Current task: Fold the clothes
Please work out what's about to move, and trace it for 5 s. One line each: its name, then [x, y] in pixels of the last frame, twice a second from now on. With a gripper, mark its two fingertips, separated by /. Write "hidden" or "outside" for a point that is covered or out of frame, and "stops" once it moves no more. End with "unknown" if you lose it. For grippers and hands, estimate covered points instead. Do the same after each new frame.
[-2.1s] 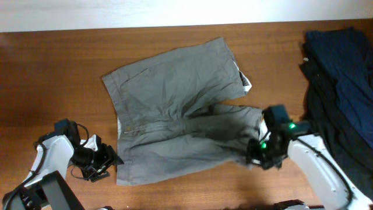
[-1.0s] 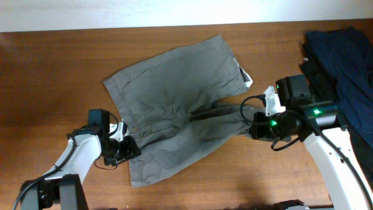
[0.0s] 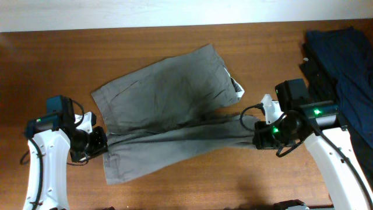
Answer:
grey shorts: [169, 114] [169, 124] [169, 124] [170, 124] [174, 125] [175, 121] [176, 106] [176, 106] [176, 106] [180, 103] [184, 100]
robot's left gripper: [105, 150]/[107, 149] [113, 170]/[127, 161] [114, 173]/[126, 164] [125, 170]/[137, 163] [118, 116]/[118, 116] [122, 104]/[122, 104] [112, 75]/[120, 73] [103, 81]/[109, 79] [77, 83]/[95, 78] [74, 100]/[97, 95] [96, 126]/[116, 119]
robot's right gripper: [255, 142]/[256, 142] [241, 141]/[241, 141] [240, 140]/[241, 139] [240, 139]/[240, 139] [257, 155]/[258, 155] [259, 160]/[260, 161] [247, 149]/[248, 149] [258, 129]/[281, 139] [246, 112]/[250, 113] [258, 70]/[259, 70] [268, 110]/[292, 122]

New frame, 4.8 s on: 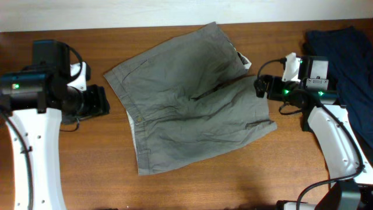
grey shorts: [184, 100] [184, 100] [184, 100] [185, 100] [187, 101] [197, 106] [202, 119] [195, 118] [193, 116] [192, 116] [200, 120]
robot's left gripper: [87, 112]/[109, 106] [112, 144]/[129, 135] [122, 155]/[139, 147] [137, 163]/[153, 155] [149, 174]/[149, 174] [135, 175]/[135, 175] [126, 173]/[126, 173] [120, 147]/[120, 146] [89, 154]/[116, 144] [113, 137]/[141, 129] [134, 155]/[158, 150]
robot's right gripper: [256, 84]/[281, 89] [262, 129]/[281, 141] [259, 125]/[261, 127] [269, 120]/[269, 121] [269, 121]/[269, 122] [293, 111]/[294, 112] [273, 77]/[273, 78] [239, 64]/[240, 64] [242, 64]/[266, 69] [249, 95]/[268, 103] [256, 115]/[256, 115]

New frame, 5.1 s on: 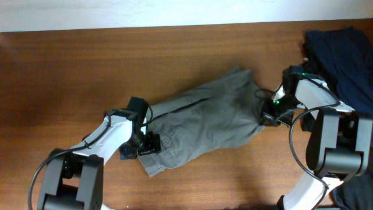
grey shorts: [202, 121] [185, 124] [169, 126] [169, 125] [169, 124] [169, 125] [169, 127] [167, 127] stops
robot's left gripper: [134, 155]/[158, 151] [104, 154]/[122, 143] [91, 148]/[110, 138] [90, 149]/[112, 140] [115, 118]/[127, 115] [121, 153]/[132, 149] [108, 156]/[124, 145] [120, 100]/[120, 100] [127, 105]/[127, 105] [98, 110]/[108, 106] [82, 148]/[103, 128]
robot's right gripper: [263, 125]/[263, 125] [262, 121]/[276, 130] [216, 107]/[216, 107] [217, 70]/[218, 70] [207, 129]/[207, 129] [237, 140]/[238, 140] [259, 144]/[259, 144] [215, 94]/[215, 94] [203, 103]/[203, 103] [247, 107]/[247, 107] [217, 121]/[217, 121]

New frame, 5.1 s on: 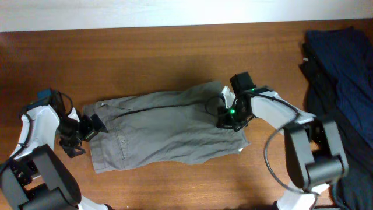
grey shorts: [166, 128] [182, 123] [186, 122] [193, 121] [161, 130] [128, 122] [132, 121] [136, 120] [137, 118] [138, 120] [136, 123]
robot's left gripper: [86, 150]/[107, 131] [92, 156]/[114, 141] [109, 134]/[129, 125] [137, 131]/[139, 130] [104, 127]/[104, 126] [76, 96]/[77, 96] [133, 100]/[134, 100] [136, 106]/[153, 105] [110, 86]/[113, 85] [121, 125]/[121, 125] [116, 130]/[116, 130]
robot's right gripper: [218, 126]/[218, 126] [235, 121]/[235, 121] [238, 120]/[238, 120] [238, 119]/[238, 119] [257, 115]/[257, 115] [266, 112]/[266, 112] [266, 116]/[266, 116] [265, 118]/[266, 118] [201, 108]/[201, 108] [164, 134]/[164, 134] [152, 101]/[152, 101]

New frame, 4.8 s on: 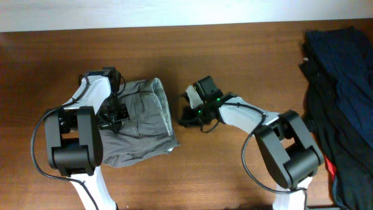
grey shorts: [136, 123] [136, 123] [136, 123] [136, 123] [136, 123] [136, 123] [136, 123] [138, 124] [155, 127] [159, 124] [159, 124]
robot's left gripper: [116, 130]/[116, 130] [116, 130]/[116, 130] [99, 101]/[99, 101] [144, 116]/[144, 116] [131, 134]/[134, 136] [106, 152]/[121, 149] [130, 165]/[130, 165] [121, 148]/[121, 148] [124, 117]/[124, 117] [121, 85]/[126, 83] [115, 113]/[120, 111]
robot's right gripper: [176, 120]/[176, 120] [158, 116]/[158, 116] [195, 108]/[196, 108] [209, 122]/[210, 121] [224, 126]/[235, 121] [227, 140]/[238, 136] [187, 107]/[187, 107] [166, 132]/[166, 132] [167, 154]/[167, 154] [190, 106]/[193, 105] [202, 110]/[203, 110]

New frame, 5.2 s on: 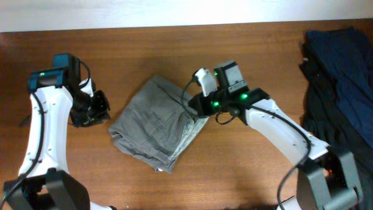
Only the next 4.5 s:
grey shorts: [159, 124] [159, 124] [159, 124] [159, 124] [163, 122] [168, 119] [142, 93] [119, 76] [109, 74] [100, 72]
robot's left gripper: [105, 119]/[110, 116] [101, 145]/[114, 136] [132, 161]/[141, 150] [132, 166]/[144, 149] [131, 148]/[145, 131] [148, 139]/[148, 139] [126, 86]/[126, 86] [91, 89]/[91, 89] [77, 113]/[78, 112] [98, 95]/[98, 95]
robot's right gripper: [190, 103]/[190, 103] [205, 140]/[205, 140] [199, 131]/[200, 131] [204, 126]/[204, 126] [204, 126]/[205, 126] [205, 127]/[206, 127] [211, 123]/[212, 122] [212, 121]/[214, 121] [212, 117]/[215, 117] [213, 118]/[215, 118]

